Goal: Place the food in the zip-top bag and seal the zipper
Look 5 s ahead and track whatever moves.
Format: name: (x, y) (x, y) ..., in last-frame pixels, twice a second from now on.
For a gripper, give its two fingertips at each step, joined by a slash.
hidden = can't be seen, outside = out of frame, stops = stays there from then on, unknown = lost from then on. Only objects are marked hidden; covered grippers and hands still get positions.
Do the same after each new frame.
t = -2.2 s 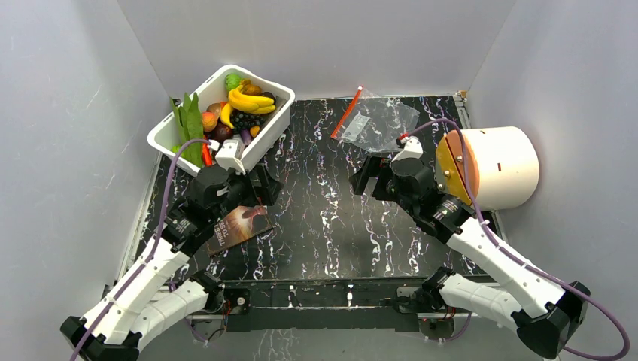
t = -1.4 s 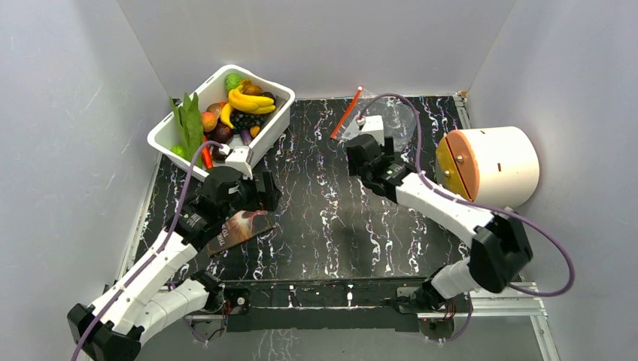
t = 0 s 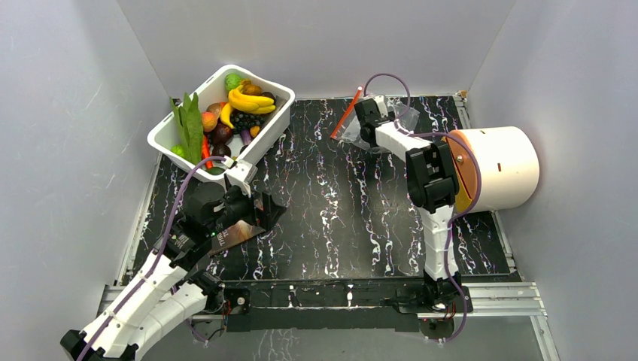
clear zip-top bag with orange zipper: (375, 123) (375, 124) (361, 132) (343, 145) (332, 162) (325, 171) (324, 167) (329, 160) (333, 159) (334, 162) (327, 171)
robot's left gripper: (263, 194)/(286, 208) (263, 194)/(286, 208) (262, 193)/(285, 207) (265, 198)/(287, 213) (276, 188)/(295, 209) (292, 185)/(306, 209) (298, 188)/(310, 208) (301, 192)/(312, 209) (308, 195)/(317, 211) (321, 206)/(321, 206) (316, 193)/(316, 193)
robot's right gripper: (386, 141)/(396, 138) (388, 147)/(394, 146) (389, 149)/(389, 149) (369, 160)/(369, 160) (360, 159)/(360, 159) (348, 159)/(348, 159) (342, 149)/(342, 149) (343, 144)/(343, 144) (346, 141)/(346, 141) (348, 144)/(348, 144) (354, 152)/(366, 152)

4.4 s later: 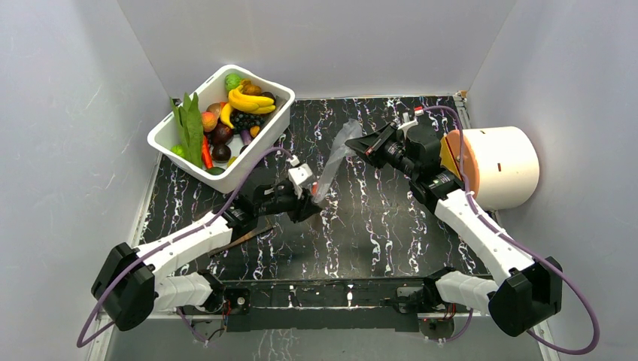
clear zip-top bag with orange zipper: (336, 160) (329, 169) (322, 178) (317, 183) (315, 186) (314, 183) (314, 178) (311, 175) (309, 182) (308, 182) (314, 175)
robot's left gripper: (320, 203)/(322, 208) (318, 201)/(318, 201) (313, 180)/(313, 180) (312, 173)/(312, 173) (314, 175)/(314, 175) (313, 178)/(313, 178) (304, 180)/(314, 177) (291, 166)/(307, 169) (301, 172)/(315, 178) (307, 177)/(318, 181) (314, 177)/(314, 177)
robot's right gripper: (347, 142)/(347, 142) (350, 148)/(356, 152) (357, 159)/(371, 152) (341, 185)/(351, 173) (331, 189)/(338, 180) (334, 180)/(336, 178) (341, 179)/(341, 179) (336, 178)/(336, 178) (323, 186)/(323, 186) stops

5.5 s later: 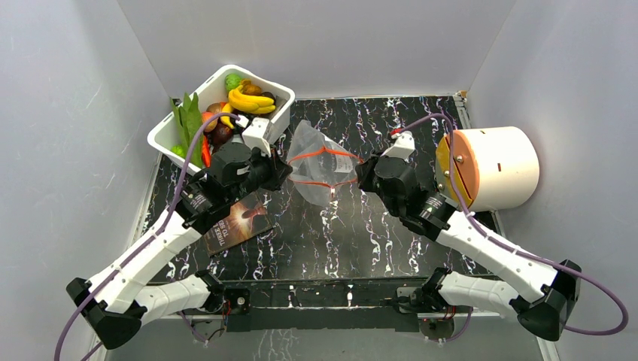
clear zip-top bag with orange zipper: (321, 165) (312, 181) (319, 177) (326, 173) (352, 170) (389, 170) (368, 182) (353, 186) (348, 192) (344, 195) (344, 195)
robot's left gripper: (292, 167)/(292, 167) (303, 180)/(303, 180) (296, 178)/(296, 178) (296, 177)/(296, 177) (303, 174)/(327, 180) (280, 164)/(308, 170) (222, 153)/(250, 149) (189, 144)/(218, 138) (175, 134)/(202, 127) (179, 130)/(203, 124) (182, 128)/(195, 124)
robot's right gripper: (358, 167)/(358, 167) (337, 169)/(342, 169) (354, 165)/(354, 165) (357, 159)/(357, 159) (380, 159)/(380, 159) (384, 168)/(384, 168) (359, 177)/(359, 177) (347, 178)/(347, 178) (337, 184)/(337, 184) stops

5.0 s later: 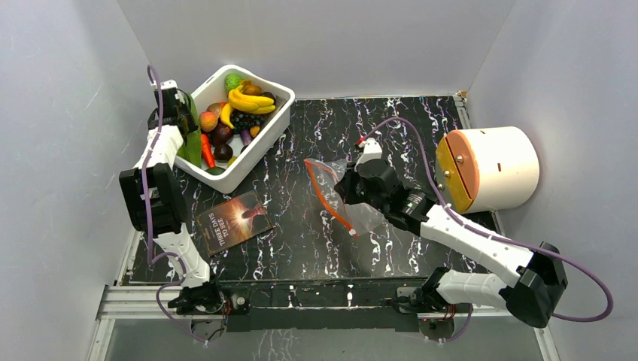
clear zip-top bag with orange zipper: (344, 195) (343, 196) (340, 198) (334, 198) (327, 195) (318, 185) (312, 184) (308, 182) (306, 182) (305, 176) (304, 174)
leafy green vegetable: (188, 129) (190, 124) (195, 121) (212, 121) (226, 117) (238, 109) (252, 109) (262, 116) (271, 126) (274, 135) (278, 147)
robot's left gripper: (186, 127)/(190, 126) (181, 118)/(186, 117) (183, 116)/(187, 114) (206, 125)/(209, 123) (221, 118)/(224, 117) (234, 109)/(236, 109) (249, 110)/(250, 109) (258, 119)/(259, 119) (270, 128)/(271, 128) (272, 139)/(273, 139) (279, 149)/(280, 148)
robot's right gripper: (336, 186)/(336, 186) (336, 185)/(336, 185) (332, 189)/(332, 189) (325, 186)/(325, 186) (318, 182)/(318, 182) (315, 171)/(315, 171) (308, 169)/(308, 169) (306, 164)/(306, 164) (303, 158)/(303, 158) (299, 148)/(299, 148) (296, 147)/(296, 147)

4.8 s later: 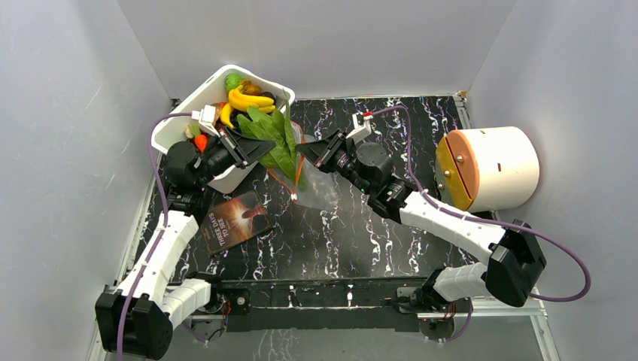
clear zip-top bag with orange zipper: (306, 174) (301, 174) (305, 180) (305, 183) (305, 185) (305, 188) (307, 188) (310, 185) (314, 182) (317, 180) (340, 186)
leafy green vegetable: (276, 144) (281, 154) (286, 164) (291, 171) (297, 178) (303, 185) (310, 189) (319, 191) (327, 194) (336, 196) (355, 203)
robot's left gripper: (274, 143)/(275, 143) (283, 157)/(283, 156) (286, 162)/(287, 161) (289, 171)/(290, 171) (284, 171)/(295, 169) (281, 164)/(287, 163) (263, 158)/(277, 159) (272, 168)/(282, 168) (280, 170)/(280, 170) (287, 160)/(287, 160) (291, 162)/(291, 162)
robot's right gripper: (298, 146)/(298, 146) (294, 149)/(294, 149) (290, 149)/(290, 149) (279, 160)/(279, 160) (280, 164)/(280, 164) (288, 158)/(288, 158) (298, 164)/(298, 164) (299, 166)/(299, 166) (304, 168)/(304, 168) (319, 165)/(319, 165) (333, 161)/(333, 161)

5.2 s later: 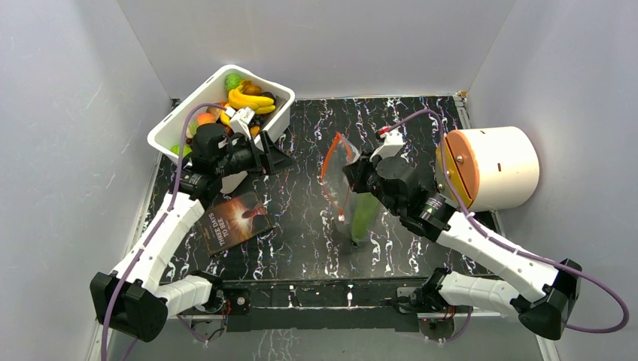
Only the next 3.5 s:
clear zip-top bag with orange zipper: (351, 189) (351, 189) (352, 187) (344, 192) (336, 197) (333, 194) (330, 192) (328, 190)
leafy green vegetable: (364, 205) (345, 198) (364, 202) (357, 204) (350, 205) (349, 205) (346, 203) (343, 201)
robot's left gripper: (282, 162)/(296, 162) (263, 161)/(287, 162) (243, 151)/(270, 151) (215, 147)/(237, 141) (210, 135)/(224, 129) (215, 118)/(225, 115) (220, 118)/(228, 115) (223, 120)/(229, 118)
robot's right gripper: (345, 168)/(345, 168) (363, 167)/(363, 167) (350, 169)/(350, 169) (333, 173)/(333, 173) (330, 174)/(330, 174) (328, 169)/(328, 169) stops

